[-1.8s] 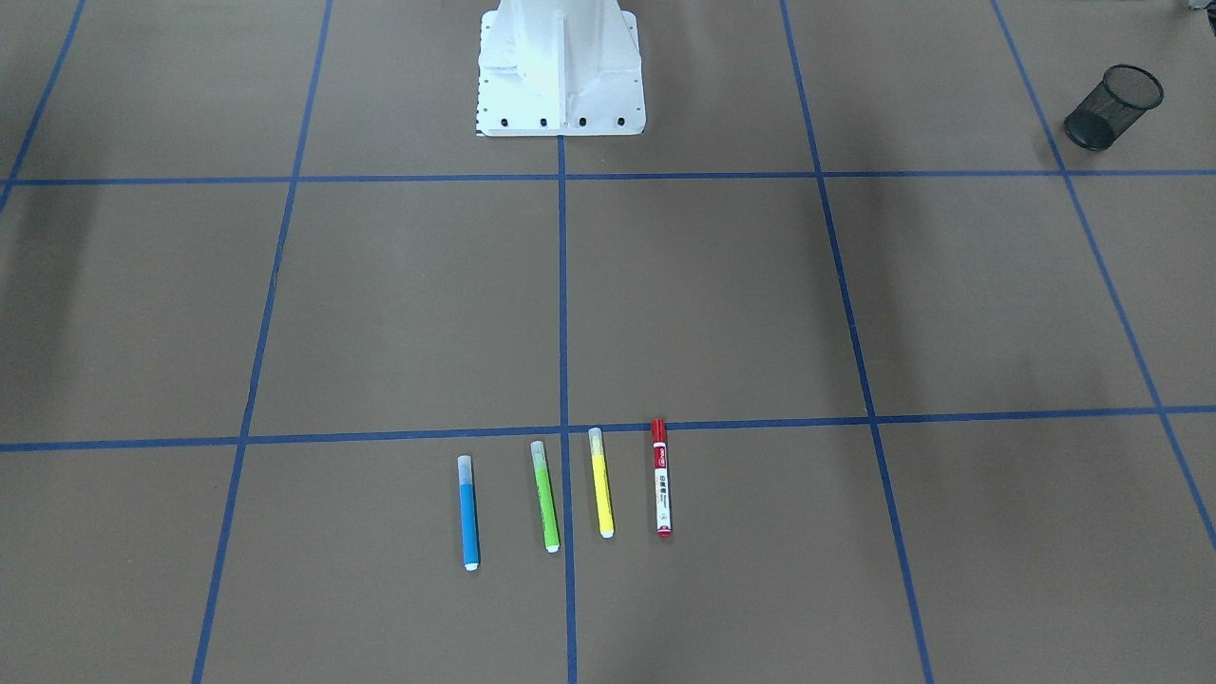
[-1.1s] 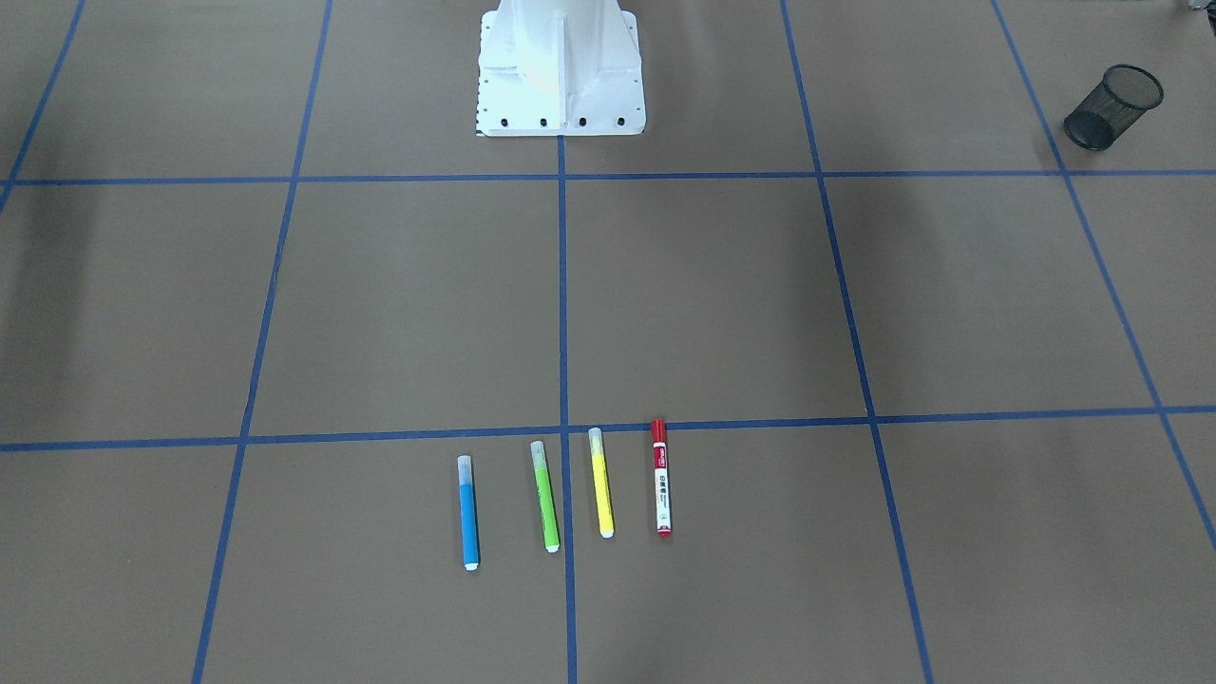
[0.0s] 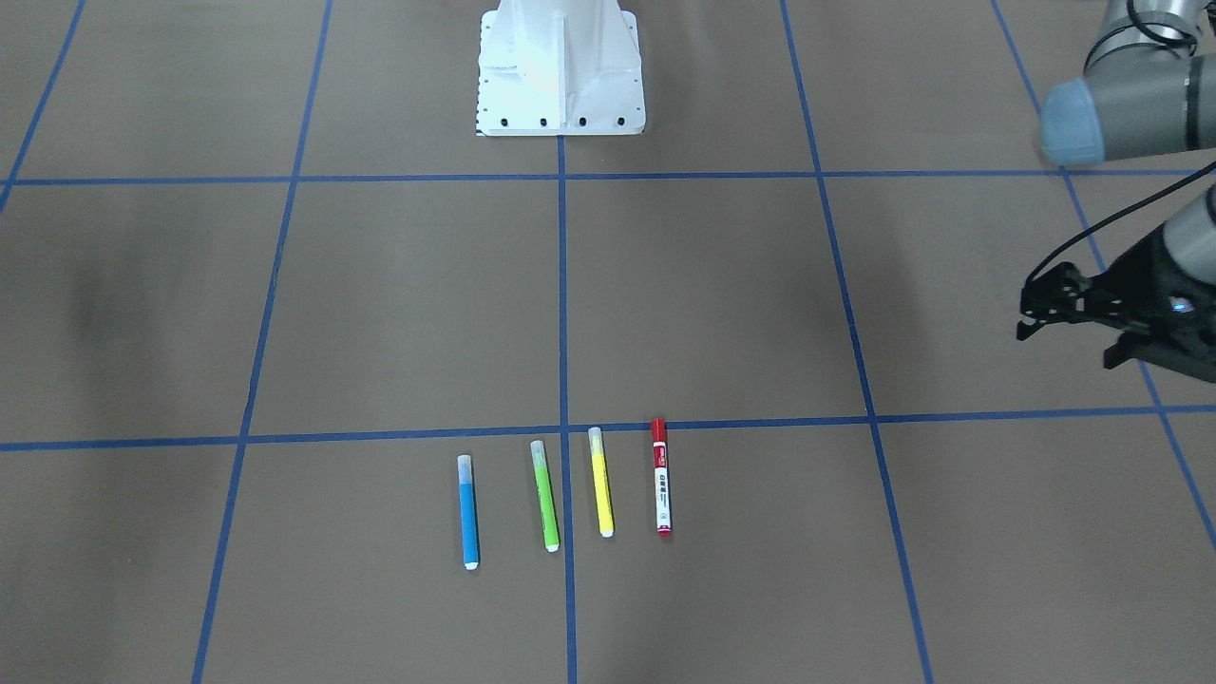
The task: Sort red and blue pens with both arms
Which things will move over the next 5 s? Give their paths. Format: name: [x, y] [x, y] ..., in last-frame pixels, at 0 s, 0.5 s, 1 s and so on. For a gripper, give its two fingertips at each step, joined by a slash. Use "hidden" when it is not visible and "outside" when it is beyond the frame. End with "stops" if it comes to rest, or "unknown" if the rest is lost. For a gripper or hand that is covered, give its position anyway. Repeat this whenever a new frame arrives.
robot's left gripper: [1108, 360]/[1028, 334] [886, 407]/[812, 385] [771, 438]/[699, 419] [717, 443]/[649, 428] [690, 449]/[630, 438] [681, 450]/[629, 443] [679, 450]/[636, 445] [673, 448]/[639, 444] [666, 446]/[641, 443] [660, 445]/[646, 443] [687, 445]/[674, 445]
robot's right gripper: outside [9, 361]/outside [18, 358]/outside stops

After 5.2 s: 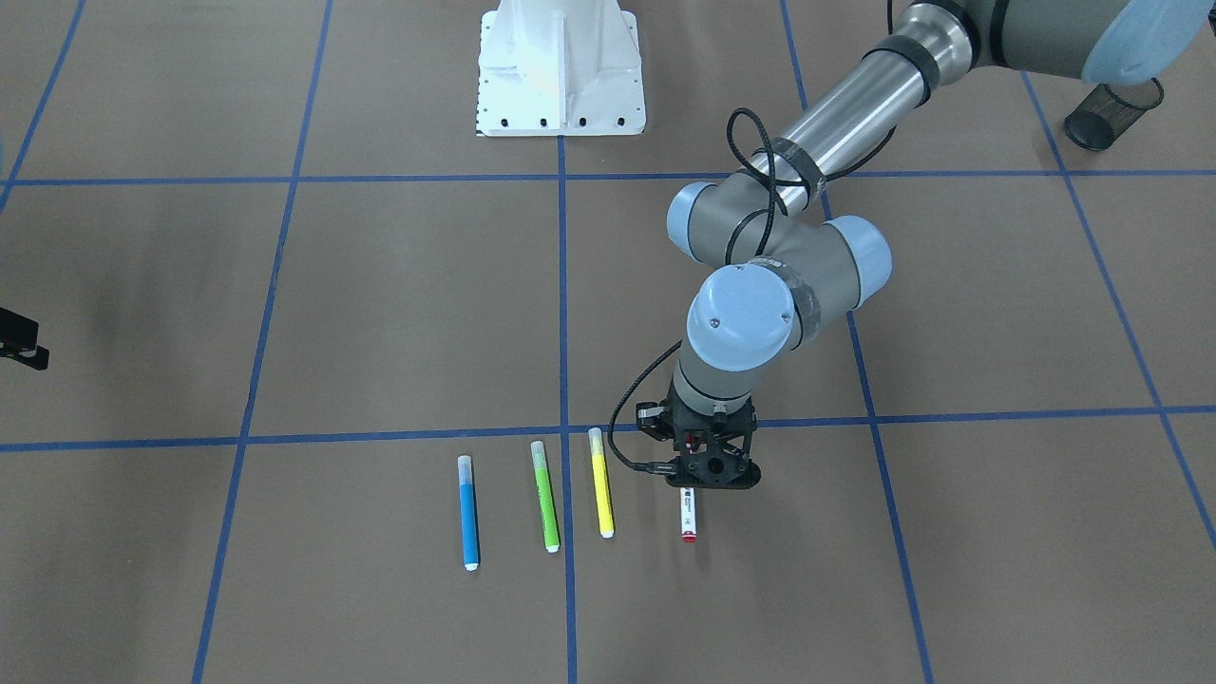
red and white marker pen: [686, 481] [827, 467] [969, 453] [999, 450] [1005, 449] [1009, 448] [1009, 447] [1009, 445] [1020, 435] [1038, 419] [1056, 404]
blue pen: [467, 513] [467, 513] [467, 513] [467, 513] [467, 513] [467, 513] [467, 513] [467, 513] [449, 518] [420, 526] [392, 533]
robot's left gripper: [717, 437]/[704, 437] [824, 400]/[811, 403] [954, 405]/[941, 409] [982, 402]/[969, 407] [984, 402]/[971, 407] [984, 402]/[971, 407] [984, 401]/[971, 406] [983, 400]/[970, 405] [983, 395]/[969, 400] [983, 393]/[970, 397] [1006, 369]/[992, 373]
robot's right gripper: [28, 360]/outside [124, 396]/[31, 414] [280, 454]/[188, 475] [397, 486]/[314, 495] [474, 484]/[399, 487] [485, 484]/[422, 485] [478, 485]/[425, 485] [473, 482]/[432, 483] [465, 482]/[441, 482] [459, 485]/[445, 485] [427, 493]/[413, 494]

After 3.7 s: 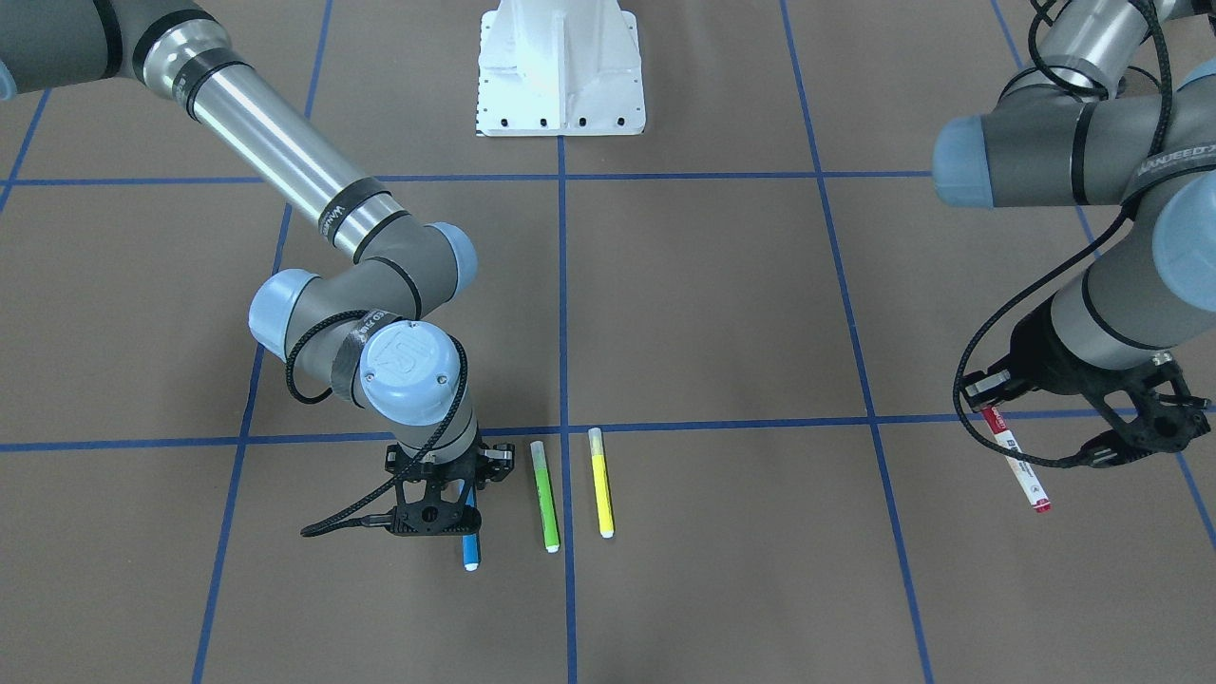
red and white marker pen: [1009, 445] [1027, 429] [1044, 414] [1062, 399] hidden hidden hidden hidden hidden [1161, 47] [1148, 62]
blue pen: [467, 513] [439, 521] [410, 528] [381, 536] [217, 546] [114, 553] hidden hidden hidden hidden hidden
robot's left gripper: [983, 398]/[970, 403] [982, 394]/[969, 399] [987, 388]/[973, 392] [1036, 357]/[1023, 361] [1171, 315]/[1157, 318] outside outside outside [1214, 35]/[1208, 40] [1147, 28]/[1145, 35] [1122, 20]/[1122, 27]
robot's right gripper: [472, 482]/[433, 482] [460, 482]/[446, 482] [459, 488]/[445, 488] [392, 495]/[376, 495] [263, 499]/[245, 499] [18, 503]/outside outside outside outside outside outside

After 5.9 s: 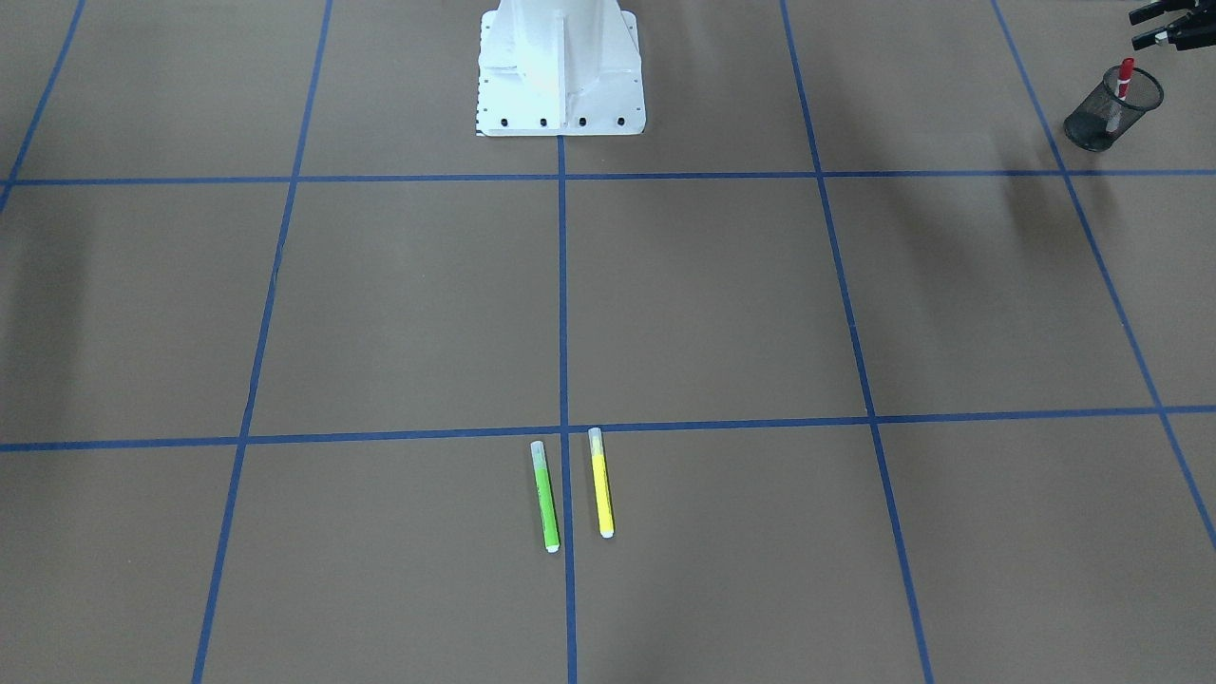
robot's left gripper: [1115, 26]/[1118, 45] [1147, 38]/[1155, 77] [1214, 96]/outside outside outside outside outside outside outside outside outside

